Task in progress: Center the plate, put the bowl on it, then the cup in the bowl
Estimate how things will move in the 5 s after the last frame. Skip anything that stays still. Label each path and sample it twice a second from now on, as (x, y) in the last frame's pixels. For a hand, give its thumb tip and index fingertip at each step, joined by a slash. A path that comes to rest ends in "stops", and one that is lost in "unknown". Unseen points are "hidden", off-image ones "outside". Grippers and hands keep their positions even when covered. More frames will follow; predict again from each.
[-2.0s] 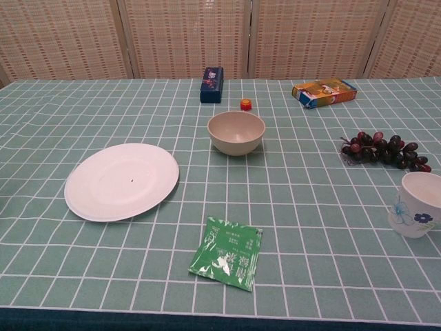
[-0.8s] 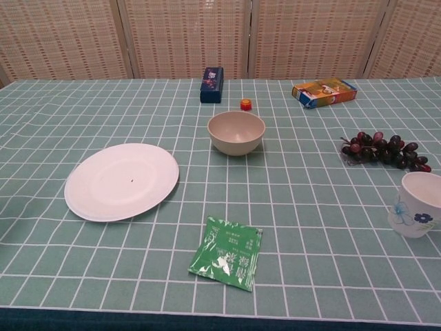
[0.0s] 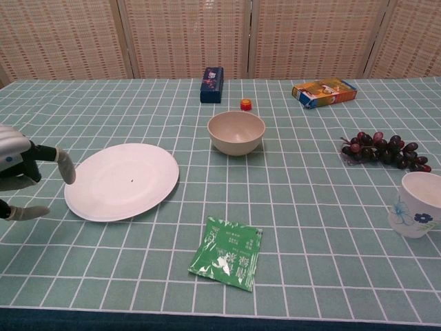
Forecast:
white plate: (122, 182) (122, 182) (122, 182) (125, 179) (127, 176) (128, 173) (158, 178) (194, 183) (205, 188) stops
left robot hand: (48, 210)/(70, 182) (72, 221)/(92, 196) (81, 221)/(96, 197) (88, 215)/(99, 195) (92, 210)/(103, 192) (95, 202)/(103, 190) (127, 202)/(134, 191) (168, 208)/(174, 198) (179, 221)/(205, 186) (157, 230)/(200, 163) (88, 191)/(124, 119)

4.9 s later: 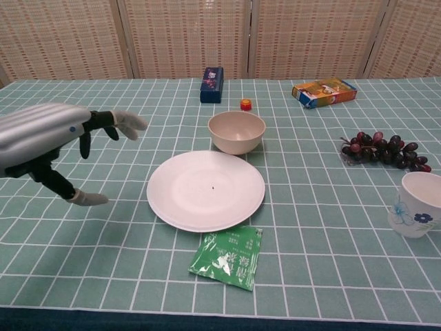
beige bowl: (237, 132) (237, 132) (237, 132) (237, 132) (237, 132) (240, 132) (242, 133) (237, 131) (217, 132) (213, 169) (222, 178)
left robot hand: (107, 200)/(146, 126) (13, 154)/(37, 89) outside outside outside outside outside outside outside outside outside
right robot hand: outside outside (390, 115)/(345, 76) (330, 133)/(299, 108) (285, 142)/(266, 127) (268, 142)/(260, 135) (264, 137)/(261, 134) (257, 125)/(254, 122) (243, 125)/(239, 121) (237, 158)/(232, 155) (253, 173)/(213, 149)

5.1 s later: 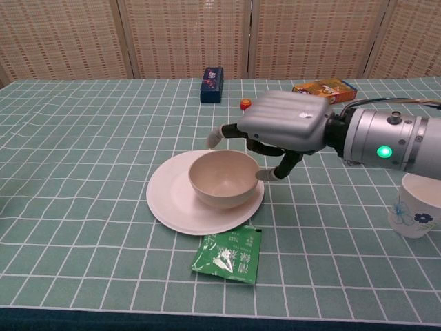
white floral cup: (419, 204) (419, 204) (419, 204) (419, 204) (419, 204) (411, 194) (391, 170) (303, 140) (242, 153) (226, 167) (225, 169)
right robot hand: (257, 175)/(209, 146) (288, 159)/(230, 111) (377, 135)/(322, 76) (440, 169)/(395, 108) (440, 208)/(392, 152) (430, 207)/(370, 156) (402, 187)/(354, 147) (309, 155)/(270, 119) (247, 165)/(213, 132) (235, 179)/(195, 142) (276, 139)/(228, 79)

